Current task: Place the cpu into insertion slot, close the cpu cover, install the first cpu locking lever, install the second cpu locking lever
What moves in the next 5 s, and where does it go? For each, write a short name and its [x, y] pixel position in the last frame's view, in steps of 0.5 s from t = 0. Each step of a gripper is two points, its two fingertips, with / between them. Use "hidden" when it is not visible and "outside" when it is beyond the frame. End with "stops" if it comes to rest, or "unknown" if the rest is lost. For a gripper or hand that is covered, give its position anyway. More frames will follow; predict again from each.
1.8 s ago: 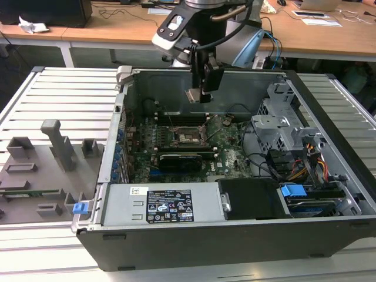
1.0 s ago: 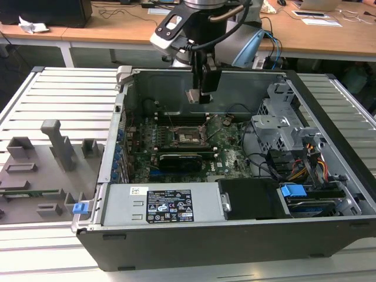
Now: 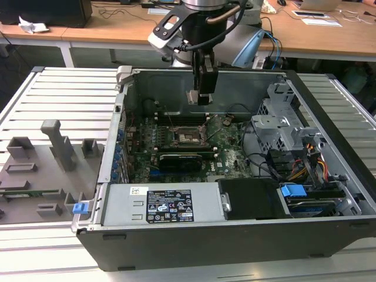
square silver CPU: [199, 98] [199, 99] [199, 100] [199, 102] [199, 103] [198, 105] [198, 106] [198, 108] stops
gripper: [203, 105]/[199, 93] [203, 106]/[199, 94] [202, 108]/[199, 95] [202, 109]/[199, 97] [202, 111]/[199, 98] [202, 112]/[199, 99] [202, 114]/[198, 101] [201, 115]/[198, 103] stops

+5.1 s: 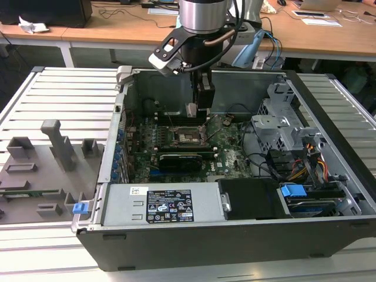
square silver CPU: [198, 110] [198, 111] [198, 111] [197, 112] [197, 115] [197, 117] [196, 119] [196, 121] [195, 121] [193, 122] [192, 123]
gripper: [201, 118]/[198, 105] [201, 118]/[198, 106] [201, 119]/[198, 106] [201, 120]/[198, 107] [200, 122]/[197, 109] [200, 125]/[197, 112] [200, 127]/[197, 115] [199, 129]/[196, 116] [199, 129]/[196, 117] [196, 130]/[193, 117] [195, 131]/[192, 118]

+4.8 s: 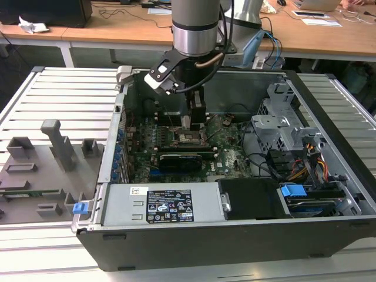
square silver CPU: [192, 123] [192, 124] [191, 125] [191, 126] [191, 128] [190, 129] stops
gripper: [195, 130]/[193, 118] [194, 131]/[192, 119] [194, 133]/[192, 120] [194, 135]/[192, 122] [194, 136]/[191, 123] [193, 137]/[191, 124] stops

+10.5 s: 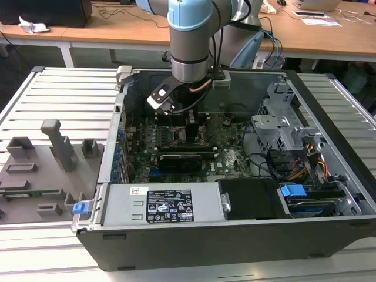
gripper: [191, 142]/[189, 128] [190, 139]/[189, 128] [190, 136]/[190, 132] [190, 133]/[190, 133] [190, 133]/[190, 133] [190, 132]/[190, 132] [190, 131]/[190, 131] [190, 130]/[190, 130] stops

